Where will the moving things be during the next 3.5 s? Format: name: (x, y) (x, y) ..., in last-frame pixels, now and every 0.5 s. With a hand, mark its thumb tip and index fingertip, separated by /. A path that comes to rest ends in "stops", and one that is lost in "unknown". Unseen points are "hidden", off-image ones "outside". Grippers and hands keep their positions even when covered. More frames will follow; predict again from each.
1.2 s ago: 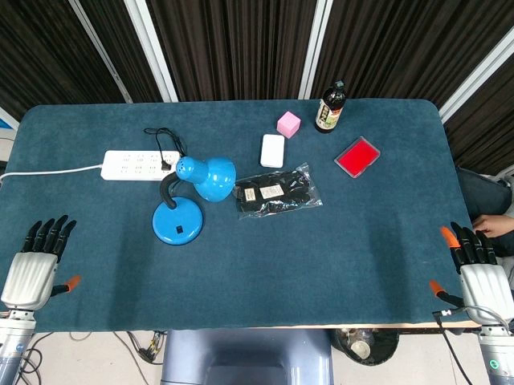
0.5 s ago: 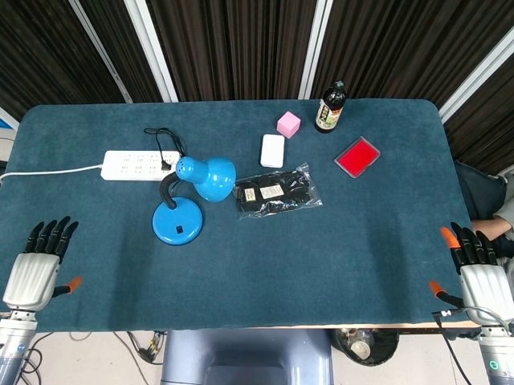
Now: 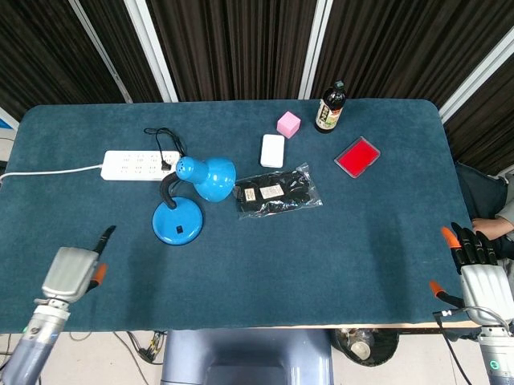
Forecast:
left robot hand: (105, 265)/(115, 226) (145, 261)/(158, 226) (159, 261)/(172, 227) (164, 263)/(177, 229) (166, 266)/(179, 230) (166, 261)/(178, 221) (137, 258)/(144, 210) (92, 269)/(96, 215)

